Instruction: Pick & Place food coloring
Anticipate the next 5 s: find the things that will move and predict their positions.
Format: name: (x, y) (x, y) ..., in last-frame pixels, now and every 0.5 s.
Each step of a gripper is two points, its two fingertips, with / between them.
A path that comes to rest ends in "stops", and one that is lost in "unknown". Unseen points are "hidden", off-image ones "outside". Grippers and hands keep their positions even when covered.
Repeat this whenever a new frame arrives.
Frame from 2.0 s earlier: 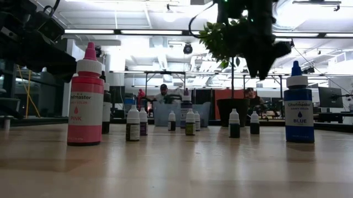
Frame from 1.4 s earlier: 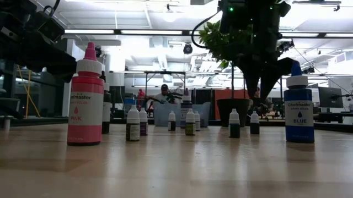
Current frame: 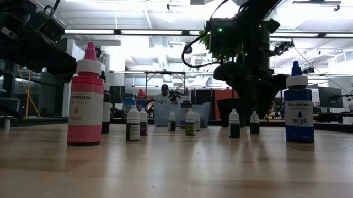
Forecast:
small dark dropper bottle with white cap: (255, 123) (254, 123) (254, 123) (253, 123) (248, 116) (223, 86) (199, 66) (193, 79) (188, 92) (188, 101) (192, 106)
robot's right gripper: (249, 118)/(260, 119) (252, 118)/(257, 118) (253, 118)/(256, 118) (252, 118)/(255, 118) (247, 110)/(250, 110) (220, 75)/(223, 76) (193, 57)/(195, 58) (175, 70)/(177, 71) (182, 93)/(183, 93) (192, 101)/(194, 101) (197, 109)/(199, 108)

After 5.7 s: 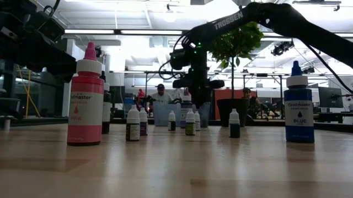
small dark dropper bottle with white cap: (197, 114) (198, 114) (198, 114) (199, 115) (202, 118) stops
robot's right gripper: (200, 109)/(202, 109) (201, 110)/(204, 110) (201, 110)/(205, 110) (201, 110)/(205, 110) (198, 102)/(201, 102) (179, 88)/(182, 89) (166, 55)/(169, 58) (189, 11)/(190, 16) (238, 21)/(241, 25) (233, 82)/(239, 85) (223, 93)/(236, 97)

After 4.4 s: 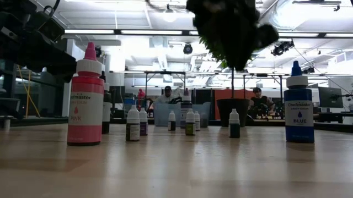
small teal dropper bottle with white cap: (234, 124) (234, 124) (234, 124) (234, 124) (234, 124) (234, 124) (234, 124) (229, 111) (217, 71) (200, 39) (182, 54)
robot's right gripper: (235, 71)/(241, 74) (224, 92)/(233, 95) (228, 105)/(244, 107) (231, 117)/(247, 120) (227, 121)/(243, 124) (229, 122)/(239, 123) (231, 122)/(236, 123) (228, 112)/(232, 113) (214, 67)/(217, 69) (202, 35)/(205, 36) (182, 48)/(184, 49)

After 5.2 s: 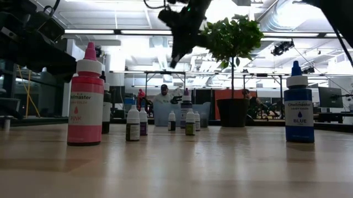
small teal dropper bottle with white cap: (175, 61) (180, 80) (194, 99) (197, 107) (199, 110) (200, 111) (201, 111) (201, 111) (201, 114) (202, 119) (202, 119)
robot's right gripper: (172, 59)/(174, 60) (182, 79)/(184, 79) (189, 100)/(192, 100) (195, 104)/(197, 104) (196, 109)/(199, 109) (199, 109)/(202, 109) stops

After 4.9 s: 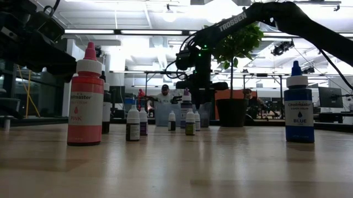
robot's right gripper: (199, 110)/(205, 109) (193, 105)/(199, 105) (173, 97)/(179, 98) (164, 61)/(169, 63) (210, 33)/(214, 36) (237, 34)/(238, 40) (221, 48)/(220, 58) (183, 33)/(182, 43) (156, 67)/(152, 72) (146, 91)/(142, 94) (139, 108)/(136, 108)

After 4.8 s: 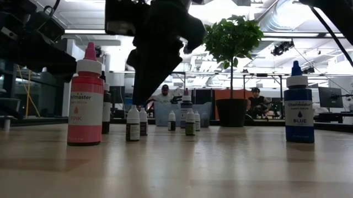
small dropper bottle with olive and white label: (133, 124) (132, 124) (132, 124) (132, 124) (132, 124) (132, 124) (132, 124) (130, 110) (151, 69) (171, 50) (182, 70)
robot's right gripper: (141, 103)/(138, 104) (136, 110)/(133, 110) (136, 111)/(132, 111) (133, 116)/(130, 116) (137, 118)/(133, 117) (134, 117)/(131, 116) (134, 117)/(132, 116) (132, 108)/(131, 108) (152, 50)/(152, 52) (178, 39)/(179, 40) (182, 64)/(184, 64)

